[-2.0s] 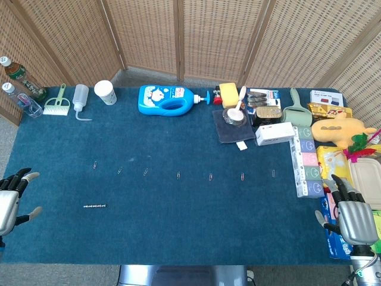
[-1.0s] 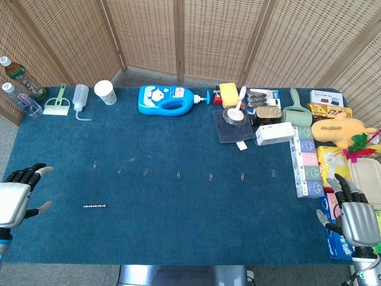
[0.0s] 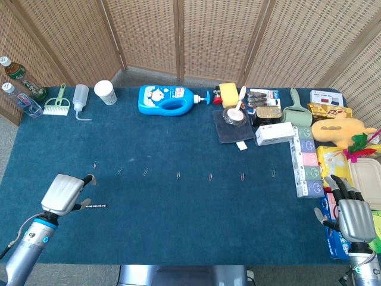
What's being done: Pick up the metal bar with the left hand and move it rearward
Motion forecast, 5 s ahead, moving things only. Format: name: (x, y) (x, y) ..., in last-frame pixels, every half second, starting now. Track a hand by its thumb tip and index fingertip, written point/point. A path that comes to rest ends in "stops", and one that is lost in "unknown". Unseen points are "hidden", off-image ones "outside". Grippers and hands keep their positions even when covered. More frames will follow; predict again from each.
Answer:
left robot hand: (90, 200)/(95, 182) (95, 203)/(100, 190) (95, 206)/(99, 197) (97, 209)/(101, 198) (102, 209)/(105, 200) (93, 209)/(96, 200) (90, 210)/(93, 202) (90, 210)/(91, 204) stops
right robot hand: (316, 209)/(325, 177) (316, 209)/(326, 178) (316, 210)/(325, 180) (317, 212)/(327, 182) (318, 212)/(328, 184) (318, 212)/(328, 184) (320, 213)/(329, 185) (321, 213)/(331, 186) (323, 213)/(332, 187) (324, 213)/(333, 188) (326, 214)/(335, 190)

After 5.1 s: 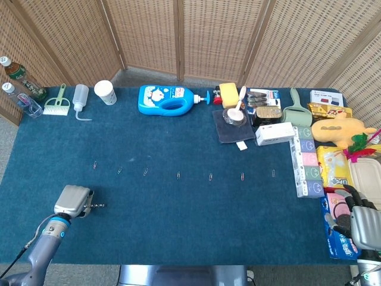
beaded metal bar: (93, 206) (90, 193) (91, 176) (84, 166) (80, 163) (83, 164) (90, 164) (99, 165) (109, 167) (113, 167) (121, 166)
paper clip: (95, 164) (95, 164) (95, 164) (95, 164) (95, 164) (95, 164) (100, 164) (109, 165) (119, 168) (123, 167) (132, 167)
paper clip: (120, 170) (120, 170) (120, 170) (120, 170) (120, 170) (120, 170) (120, 170) (120, 170) (120, 170) (122, 169) (131, 168)
left robot hand: (89, 208)/(89, 204) (86, 195)/(86, 191) (87, 176)/(87, 172) (79, 168)/(80, 163) (75, 164)/(77, 160) (78, 165)/(79, 161) (85, 165)/(86, 161) (94, 165)/(96, 162) (105, 168)/(106, 165) (108, 167)/(110, 164) (117, 166)/(119, 163)
right robot hand: (326, 214)/(335, 191) (325, 213)/(333, 191) (323, 214)/(331, 191) (323, 215)/(330, 192) (323, 215)/(330, 193) (325, 216)/(333, 195) (326, 216)/(335, 195) (329, 217)/(338, 196) (333, 219)/(342, 199) (334, 220)/(343, 199) (336, 222)/(345, 201)

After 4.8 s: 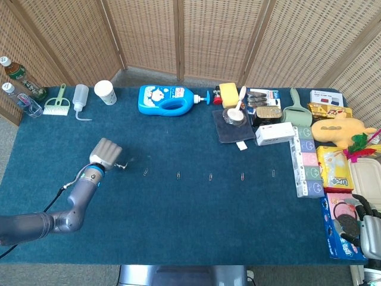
beaded metal bar: (115, 165) (130, 167) (137, 169) (138, 169) (118, 154) (114, 145) (113, 148) stops
paper clip: (126, 166) (141, 168) (146, 171) (147, 171) (129, 154) (124, 145) stops
paper clip: (125, 167) (140, 169) (145, 172) (146, 172) (129, 155) (124, 147) stops
paper clip: (146, 172) (146, 172) (146, 172) (146, 172) (129, 155) (124, 147) (123, 150) stops
left robot hand: (111, 165)/(113, 162) (126, 167)/(128, 163) (134, 169)/(135, 166) (135, 169)/(136, 166) (114, 154)/(115, 150) (108, 147)/(110, 143) (119, 152)/(124, 126) (106, 168)/(102, 138) (57, 199)/(45, 166) (51, 207)/(41, 176) (53, 206)/(45, 178)
right robot hand: (335, 220)/(344, 200) (338, 224)/(346, 203) (338, 225)/(347, 206) (339, 226)/(349, 206) (335, 224)/(344, 203) (336, 225)/(345, 205) (335, 222)/(344, 201) (323, 213)/(333, 185) (313, 208)/(321, 176) stops

